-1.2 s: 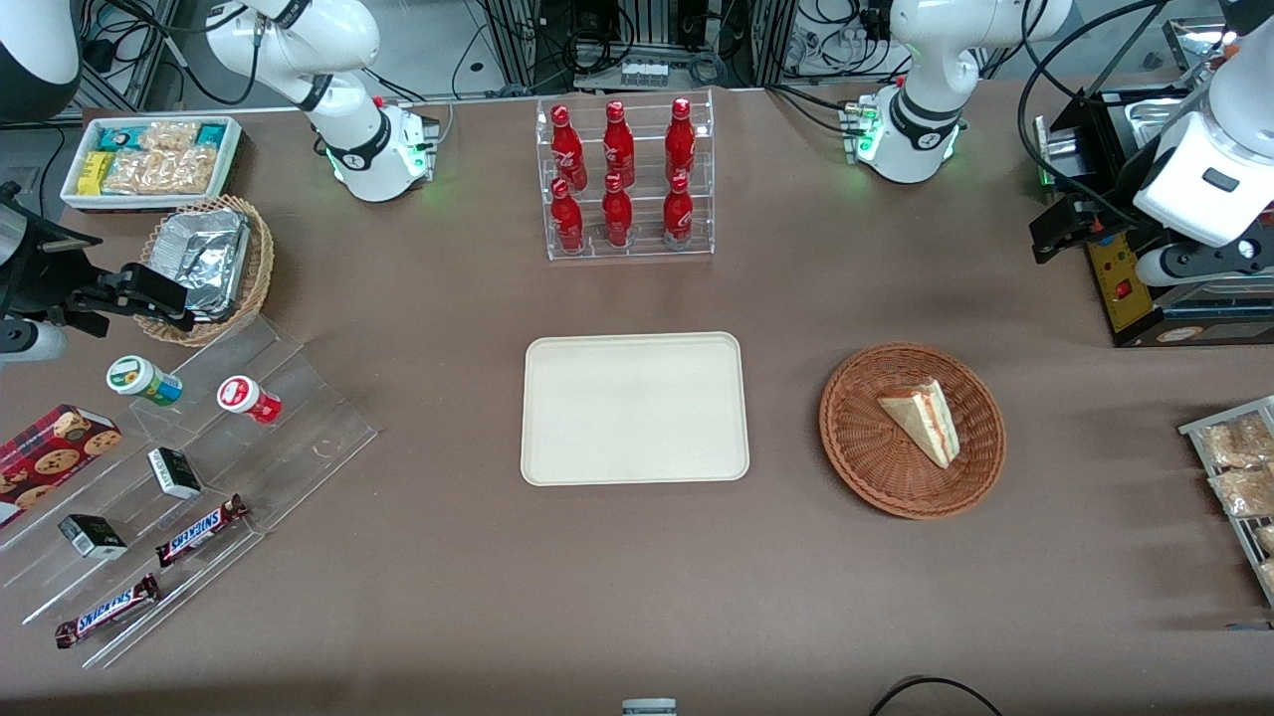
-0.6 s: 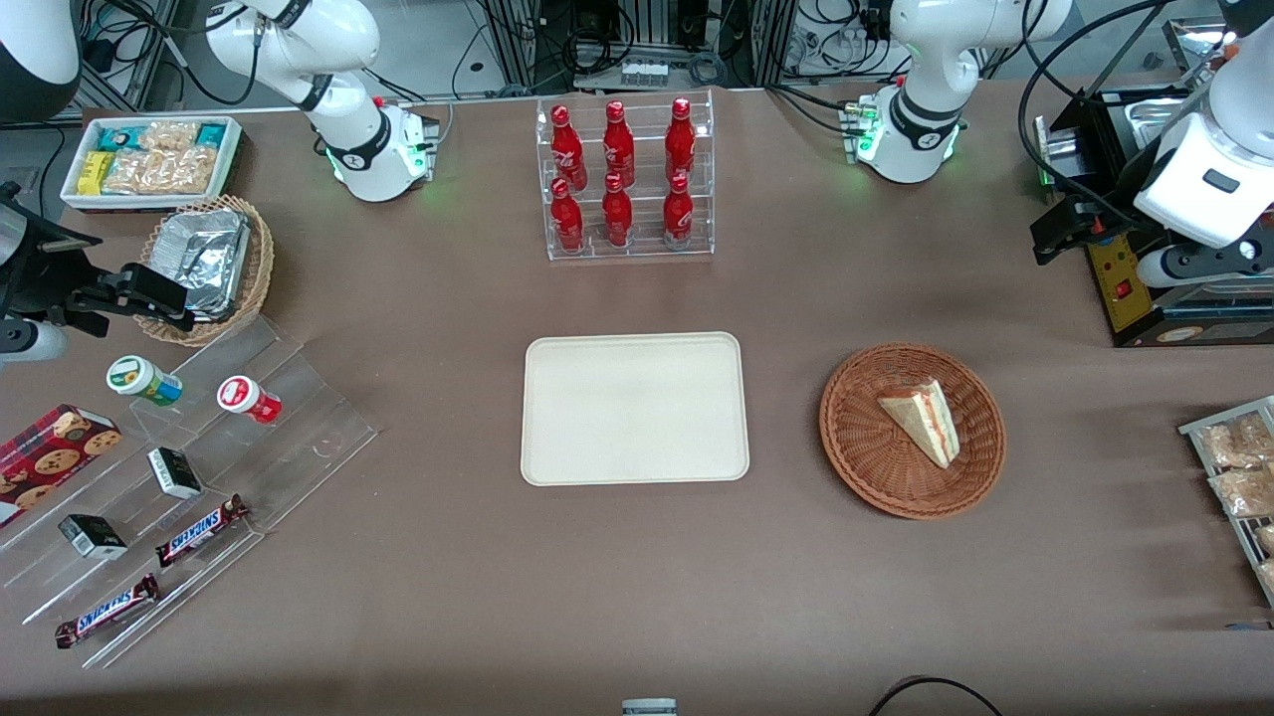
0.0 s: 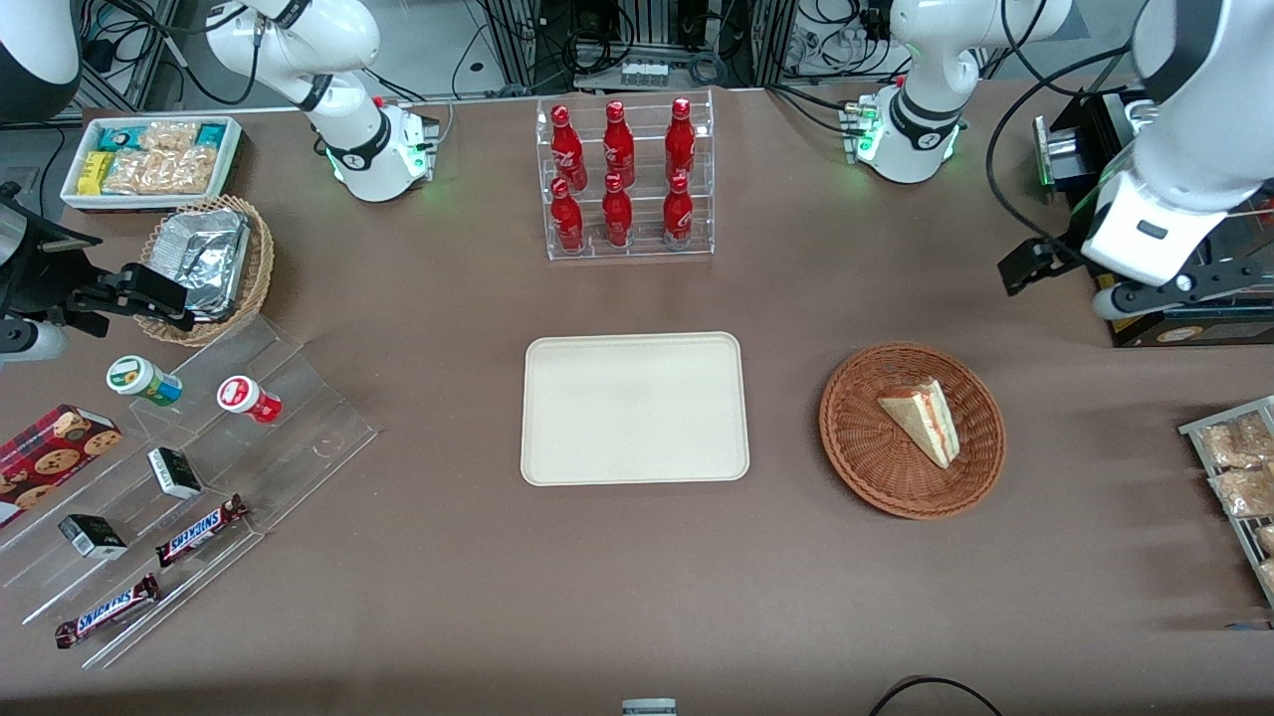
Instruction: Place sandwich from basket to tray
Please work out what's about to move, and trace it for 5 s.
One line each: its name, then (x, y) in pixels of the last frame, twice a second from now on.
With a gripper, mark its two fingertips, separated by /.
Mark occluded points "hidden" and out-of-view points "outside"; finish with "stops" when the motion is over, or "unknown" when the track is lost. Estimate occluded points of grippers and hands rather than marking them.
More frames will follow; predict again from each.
triangular sandwich: (924, 420) (924, 420) (924, 420) (924, 420) (924, 420) (930, 418) (942, 416) (918, 413) (823, 397) (761, 393) (720, 395)
gripper: (1012, 288)/(1087, 270) (967, 330)/(1028, 305) (938, 354)/(991, 327) (916, 386)/(962, 358) (902, 409)/(944, 382) (914, 403)/(925, 395) (940, 388)/(947, 384) (912, 376)/(918, 374) (822, 361)/(828, 361) (736, 347)/(742, 348) (692, 355)/(698, 355)

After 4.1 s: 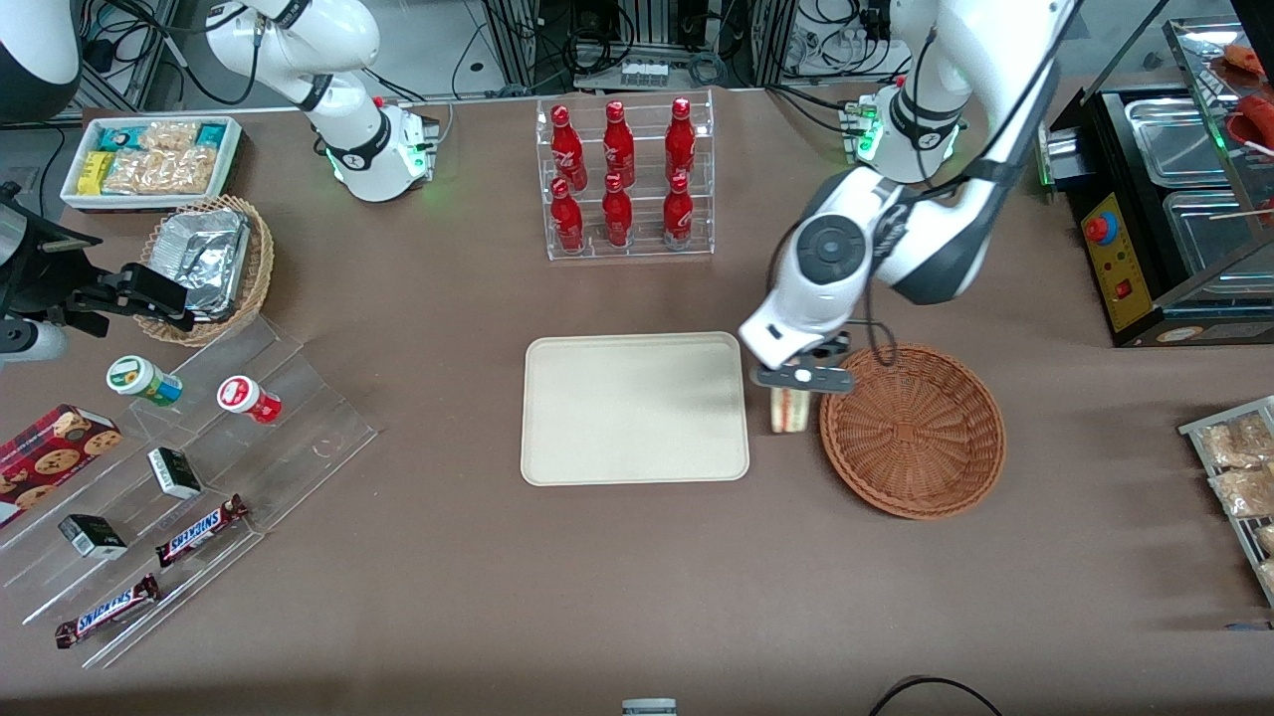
triangular sandwich: (790, 392) (749, 394) (708, 396) (675, 399) (673, 408) stops
gripper: (792, 357)/(798, 357) (719, 348)/(725, 348) (685, 360)/(691, 361) (677, 370)/(683, 370) (674, 383)/(679, 383) (664, 386)/(687, 386) (655, 380)/(710, 380) (689, 361)/(751, 357) (737, 348)/(804, 338) (823, 329)/(896, 312) (967, 318)/(1049, 300)

